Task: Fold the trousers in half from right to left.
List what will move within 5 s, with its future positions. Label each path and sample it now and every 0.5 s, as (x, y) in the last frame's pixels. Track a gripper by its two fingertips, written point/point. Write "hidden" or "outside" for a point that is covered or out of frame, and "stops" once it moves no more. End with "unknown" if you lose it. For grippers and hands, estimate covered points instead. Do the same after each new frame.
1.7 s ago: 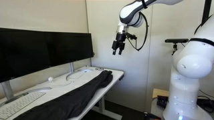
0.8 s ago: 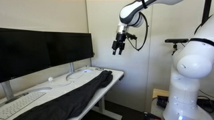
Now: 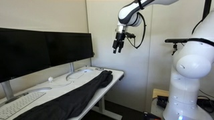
gripper: (119, 53)/(115, 54) (116, 49)/(112, 50) (110, 51)/(106, 52) (112, 53)/(108, 54) (112, 53)/(108, 54) (111, 55)/(108, 57) (111, 61)/(107, 63) (112, 67)/(109, 68) (112, 69)/(108, 70) (112, 71)/(108, 73) (111, 73)/(108, 75)

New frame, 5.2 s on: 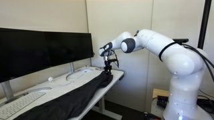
black trousers: (71, 101) (71, 100) (71, 100) (71, 100) (70, 100) (70, 100) (69, 100) (67, 101) (66, 102) stops
gripper: (110, 74)/(108, 75) (108, 75)/(108, 75) (106, 73)/(106, 73) (101, 70)/(100, 70) (96, 69)/(95, 70) (93, 71)/(92, 71) (79, 78)/(78, 79) (64, 85)/(63, 85) (49, 93)/(48, 94) (37, 107)/(36, 108) (28, 117)/(27, 118)

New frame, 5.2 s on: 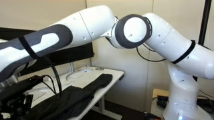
gripper: (27, 119)/outside (31, 114)/outside (41, 92)/(23, 105) (57, 74)/(44, 81) (75, 64)/(65, 68) (90, 59)/(82, 62) (106, 61)/(100, 64) (119, 63)/(115, 66) (114, 66)/(110, 69) (114, 69)/(111, 71) (111, 72)/(107, 74)

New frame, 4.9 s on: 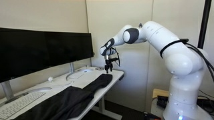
black trousers: (65, 103) (65, 103) (65, 103) (65, 103) (65, 103) (65, 102) (65, 102) (65, 101) (64, 101) (62, 102) (61, 103)
gripper: (111, 72)/(108, 74) (109, 75)/(106, 77) (108, 76)/(105, 78) (106, 77)/(105, 77) (103, 77)/(102, 77) (97, 75)/(96, 76) (97, 73)/(96, 73) (96, 71)/(95, 71) (83, 75)/(82, 76) (70, 78)/(68, 79) (57, 83)/(55, 84)

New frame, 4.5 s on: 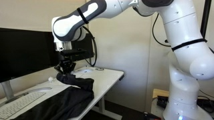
black trousers: (62, 102) (61, 103) (60, 104) (59, 105) stops
gripper: (69, 78)/(68, 79) (56, 83)/(54, 84) (46, 94)/(44, 96) (38, 104)/(36, 105) (36, 109)/(32, 112) (40, 105)/(26, 116) (42, 98)/(21, 112) (49, 89)/(31, 102) (57, 77)/(42, 85) (66, 66)/(55, 71) (75, 59)/(67, 62)

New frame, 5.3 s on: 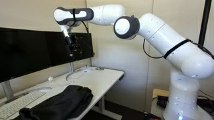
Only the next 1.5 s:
gripper: (81, 57)/(74, 59) (88, 55)/(82, 57) stops

